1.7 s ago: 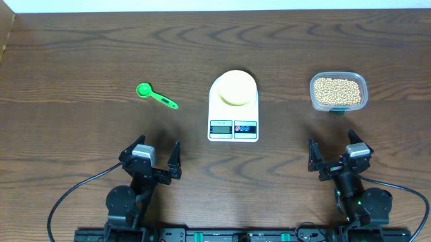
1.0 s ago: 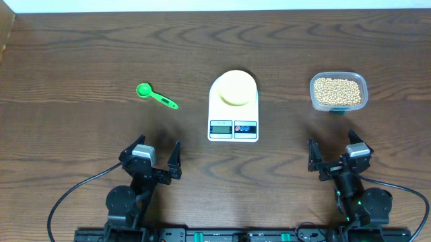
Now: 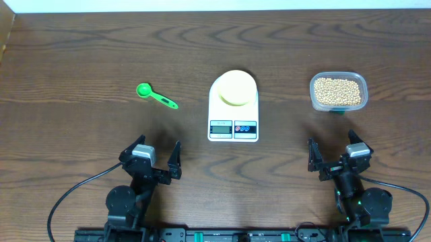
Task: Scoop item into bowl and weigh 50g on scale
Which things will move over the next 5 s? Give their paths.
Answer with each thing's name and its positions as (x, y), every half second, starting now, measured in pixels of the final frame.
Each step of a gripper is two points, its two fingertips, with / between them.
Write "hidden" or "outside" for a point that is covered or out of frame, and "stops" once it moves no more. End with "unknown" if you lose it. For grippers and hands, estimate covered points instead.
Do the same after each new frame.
left gripper: (143, 136)/(178, 141) (143, 136)/(178, 141) (131, 131)/(170, 136) (103, 99)/(153, 100) (89, 53)/(148, 52) (109, 82)/(159, 82) (116, 84)/(153, 84) (121, 85)/(148, 85) (122, 84)/(148, 84) stops
right gripper: (310, 139)/(351, 130) (310, 139)/(351, 130) (317, 136)/(361, 126) (330, 108)/(371, 104) (327, 64)/(350, 73) (285, 71)/(296, 77) (262, 79)/(269, 83) (243, 85)/(248, 88) stops

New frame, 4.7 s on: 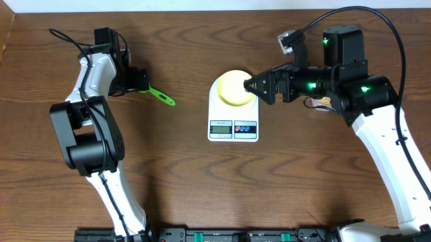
green measuring scoop: (153, 91) (152, 89) (152, 89) (152, 88) (150, 84) (146, 82) (145, 71) (189, 66) (240, 71) (250, 72) (249, 70)
left gripper: (124, 83)/(147, 84) (125, 81)/(147, 81) (125, 78)/(145, 78) (124, 79)/(142, 79) (131, 83)/(139, 83) (130, 81)/(137, 81) (127, 72)/(135, 72) (164, 66)/(171, 67) (217, 68)/(223, 69) (227, 67)/(233, 69) (225, 66)/(232, 67)
right gripper: (244, 83)/(248, 87) (245, 83)/(249, 87) (245, 83)/(249, 87) (246, 83)/(249, 87) (246, 83)/(249, 87) (246, 82)/(249, 86) (246, 81)/(249, 85) (244, 76)/(247, 81) (244, 76)/(247, 81) (246, 73)/(249, 77) (250, 72)/(251, 75)

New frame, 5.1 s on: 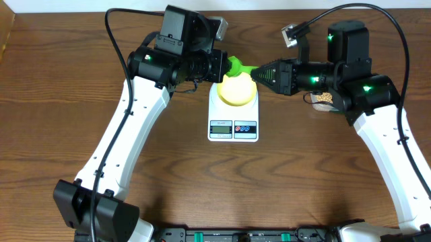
green measuring scoop: (249, 70) (250, 70) (256, 70) (281, 69) (322, 66) (336, 71) hidden hidden hidden hidden hidden
left gripper: (225, 65)/(232, 67) (222, 65)/(235, 66) (218, 67)/(237, 68) (217, 83)/(233, 86) (229, 118)/(236, 122) (241, 133)/(245, 135) (244, 134)/(247, 136) (243, 131)/(247, 133) stops
right gripper: (251, 72)/(252, 75) (252, 72)/(253, 74) (257, 71)/(258, 74) (282, 71)/(283, 73) (321, 67)/(323, 69) (335, 74)/(338, 75) (337, 80)/(340, 82) stops

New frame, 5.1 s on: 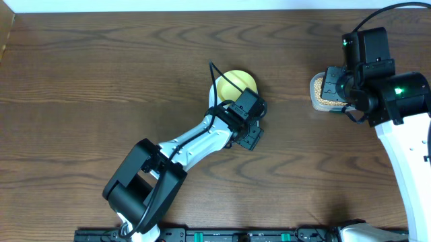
green measuring scoop: hidden hidden hidden hidden hidden hidden hidden (347, 95) (346, 96) (348, 94) (353, 89)
left gripper: (245, 129)/(249, 131) (246, 129)/(249, 131) (228, 135)/(232, 137) (211, 140)/(216, 142) (202, 139)/(210, 142) (196, 135)/(217, 139) (186, 132)/(229, 140) stops
right gripper: (337, 81)/(340, 83) (337, 81)/(340, 83) (346, 85)/(349, 87) (355, 89)/(357, 91) (351, 91)/(353, 92) (345, 90)/(347, 91) (345, 88)/(348, 89) (343, 93)/(346, 93) (343, 94)/(346, 95) (348, 93)/(350, 94) (356, 89)/(357, 91)

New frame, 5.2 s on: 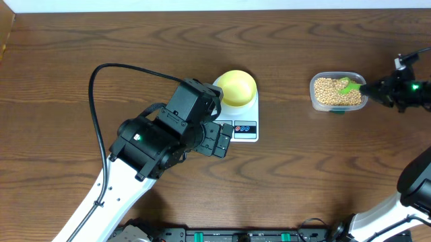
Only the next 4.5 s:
green measuring scoop: (355, 87) (351, 75) (315, 66) (267, 69) (250, 80) (248, 78) (247, 77) hidden hidden hidden
right gripper: (360, 87)/(360, 90) (359, 79)/(359, 81) (326, 69)/(326, 71) (277, 69)/(278, 72) (258, 79)/(259, 82) (252, 78)/(253, 81) (247, 77)/(248, 80) (241, 84)/(244, 86) (239, 86)/(241, 88) (266, 72)/(268, 74)

